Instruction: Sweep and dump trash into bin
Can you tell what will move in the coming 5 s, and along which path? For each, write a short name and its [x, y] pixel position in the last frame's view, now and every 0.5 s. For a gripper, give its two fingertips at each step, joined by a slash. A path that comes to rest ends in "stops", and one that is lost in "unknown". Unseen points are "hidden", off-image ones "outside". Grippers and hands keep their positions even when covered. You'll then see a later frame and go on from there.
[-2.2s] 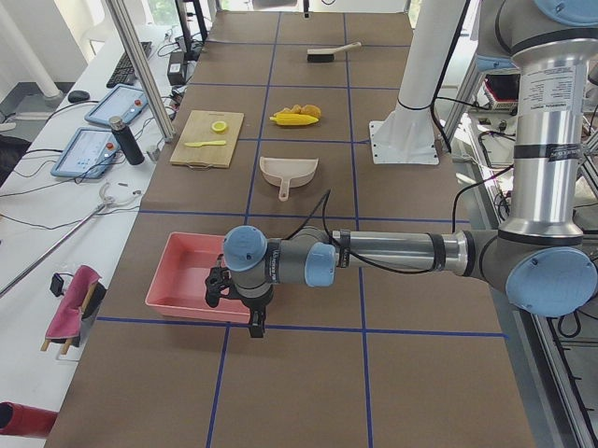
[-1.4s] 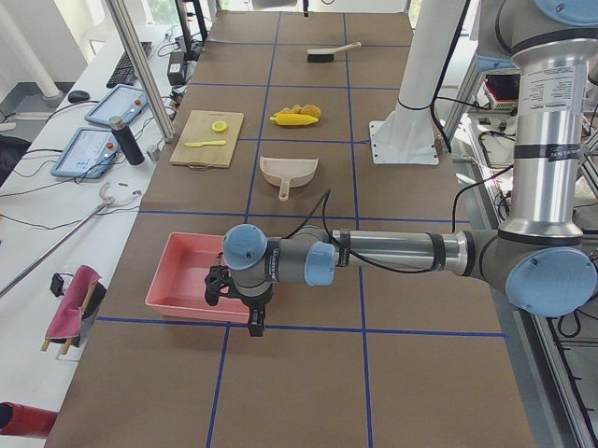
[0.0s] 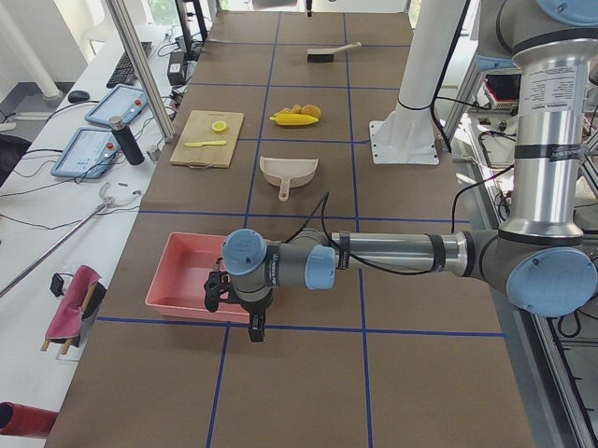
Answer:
beige dustpan: [288, 175] [288, 175] [288, 175] [288, 175] [288, 175] [288, 175] [288, 175] [288, 175] [287, 174] [277, 165] [282, 156]
hand brush with black bristles: [330, 53] [330, 53] [330, 53] [330, 53] [330, 53] [330, 53] [330, 53] [324, 49] [311, 41] [291, 40] [288, 37]
robot's left gripper: [260, 333]/[263, 300] [246, 300]/[254, 269] [257, 242]/[273, 219] [262, 211]/[285, 195] [272, 191]/[297, 183] [268, 183]/[293, 181] [277, 189]/[301, 188] [277, 195]/[300, 194] [282, 197]/[292, 196] [280, 186]/[280, 186] [279, 161]/[279, 161]
robot's right gripper: [312, 20]/[312, 12] [325, 30]/[326, 23] [336, 41]/[337, 33] [341, 47]/[343, 38] [345, 52]/[346, 43] [347, 55]/[348, 46] [348, 57]/[349, 50] [348, 55]/[348, 53] [333, 48]/[333, 45] [312, 47]/[312, 44] [304, 44]/[304, 42]

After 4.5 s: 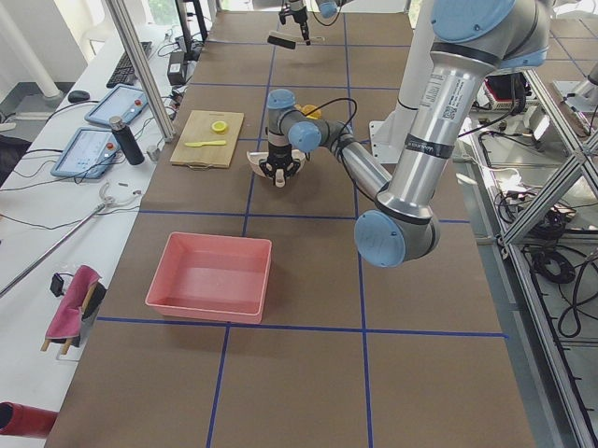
beige dustpan: [277, 165] [282, 156] [288, 147] [293, 141] stops
hand brush with black bristles: [291, 40] [288, 37] [286, 33] [287, 36] [296, 54] [306, 72] [310, 85] [309, 94] [307, 100] [306, 103] [305, 108]
robot's left gripper: [280, 186]/[280, 186] [279, 161]/[279, 161] [297, 156]/[298, 156] [290, 158]/[290, 158] [298, 156]/[299, 156] stops
robot's right gripper: [312, 47]/[312, 44] [304, 44]/[304, 42] [303, 39]/[303, 37] [311, 43]/[311, 42] [324, 56]/[324, 56] [329, 70]/[329, 69] [331, 83]/[331, 83] [334, 95]/[333, 95] [331, 92]/[331, 92] [335, 97]/[334, 98] [333, 103]/[332, 103]

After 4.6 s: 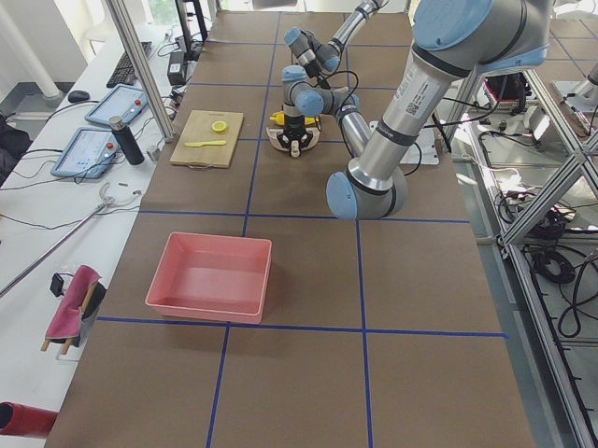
hand brush with black bristles: [306, 105] [304, 109] [303, 113] [303, 117] [304, 116] [302, 112] [296, 100] [291, 92] [295, 99] [295, 107] [295, 115]
yellow corn cob: [294, 119] [293, 125] [291, 130] [289, 134] [288, 133] [287, 133] [286, 133] stops
robot's right gripper: [335, 99]/[335, 99] [332, 104]/[331, 104] [332, 112]/[332, 112] [336, 121]/[335, 121] [338, 122]/[337, 122] [335, 115]/[335, 115] [323, 94]/[323, 94] [319, 91]/[318, 92] [322, 98]/[322, 98] [322, 106]/[321, 106] [322, 113]/[321, 113]

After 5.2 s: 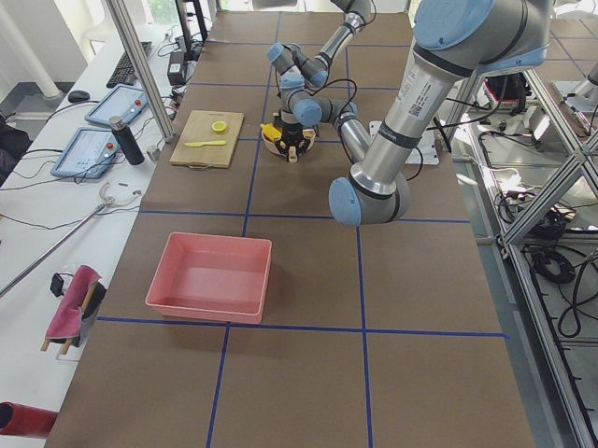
beige dustpan: [288, 143] [288, 143] [288, 143] [287, 142] [277, 135] [267, 128] [263, 123] [249, 148] [236, 172] [223, 197] [233, 225]
hand brush with black bristles: [294, 118] [297, 116] [299, 114] [293, 101] [273, 73] [255, 46] [253, 43] [255, 40] [256, 36] [258, 33] [278, 31]
yellow corn cob: [281, 135] [281, 135] [281, 135] [280, 134] [270, 126] [259, 118] [255, 115] [240, 143] [225, 172] [209, 200] [220, 230]
tan ginger root: hidden hidden hidden [283, 128] [274, 119] [265, 111] [260, 106] [243, 132] [226, 158] [210, 184] [220, 213]
brown potato: [299, 136] [299, 136] [299, 136] [298, 135] hidden hidden hidden hidden hidden [244, 183] [255, 211]
robot's left gripper: [292, 161]/[293, 161] [292, 161]/[293, 161] [292, 160]/[292, 160] [291, 159]/[291, 159] [289, 155]/[289, 155] [282, 147]/[282, 147] [271, 144]/[271, 144] [256, 165]/[257, 164] [255, 197]/[256, 196] [270, 228]/[271, 228] [279, 255]/[279, 255]
robot's right gripper: [323, 116]/[323, 116] [327, 119]/[326, 119] [329, 115]/[329, 115] [322, 99]/[322, 99] [294, 74]/[295, 74] [274, 56]/[276, 56] [273, 56]/[274, 56] [278, 56]/[278, 56] [278, 52]/[277, 51] [280, 42]/[278, 41] [299, 30]/[298, 28]

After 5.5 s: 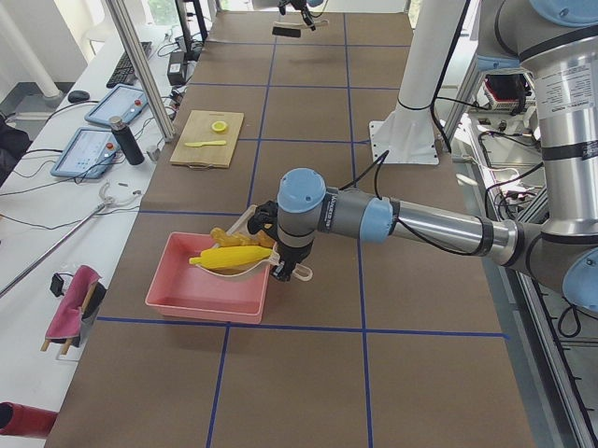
beige dustpan: [244, 251] [252, 267] [261, 260] [270, 258] [278, 264] [284, 270] [278, 266] [233, 236] [194, 207] [223, 187] [252, 166]
hand brush with black bristles: [296, 29] [308, 36] [317, 41] [325, 45] [326, 46] [328, 48] [326, 49] [321, 48] stops
yellow corn cob: [231, 257] [238, 272] [244, 263] [245, 260] [234, 277] [224, 293] stops
tan ginger root: [231, 239] [237, 255] [240, 250] [235, 251] [211, 267] [188, 282] stops
brown potato: [265, 238] [270, 247] [263, 235] [256, 232] [249, 252] [242, 270] stops
robot's left gripper: [292, 277]/[292, 276] [299, 281]/[300, 281] [298, 261]/[298, 261] [315, 250]/[315, 249] [326, 257]/[326, 257] [329, 263]/[329, 263] [324, 260]/[324, 259] [281, 243]/[281, 242] [241, 213]/[241, 213] [250, 183]/[250, 183] [277, 174]/[277, 174]
robot's right gripper: [320, 34]/[319, 32] [331, 42]/[331, 39] [338, 46]/[338, 44] [345, 44]/[344, 42] [347, 45]/[347, 43] [348, 47]/[348, 45] [346, 48]/[346, 46] [339, 50]/[339, 47] [336, 49]/[336, 46] [333, 51]/[333, 48] [332, 52]/[332, 48]

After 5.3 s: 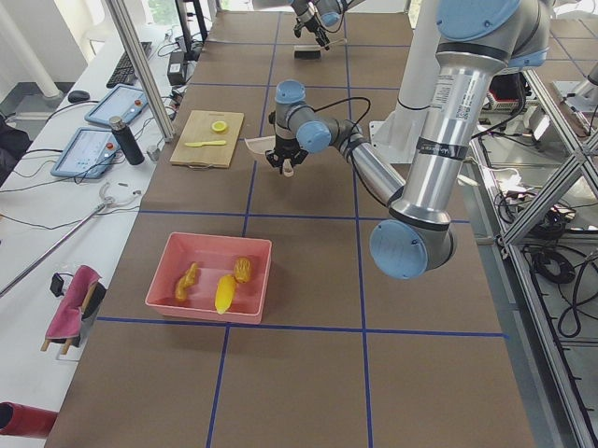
beige dustpan: [271, 152] [286, 159] [302, 166] [313, 171] [315, 173] stops
robot's left gripper: [285, 172]/[285, 172] [300, 181]/[300, 181] [313, 189]/[313, 189] [319, 193]/[319, 193] [316, 194]/[328, 194] [310, 182]/[334, 181] [290, 180]/[310, 170] [265, 217]/[280, 198] [266, 281]/[272, 253] [294, 332]/[290, 298] [291, 339]/[286, 303]
robot's right gripper: [331, 52]/[331, 47] [320, 43]/[319, 35] [302, 22]/[303, 13] [299, 13]/[300, 3] [298, 13]/[298, 4] [297, 13]/[298, 5] [301, 10]/[301, 2] stops

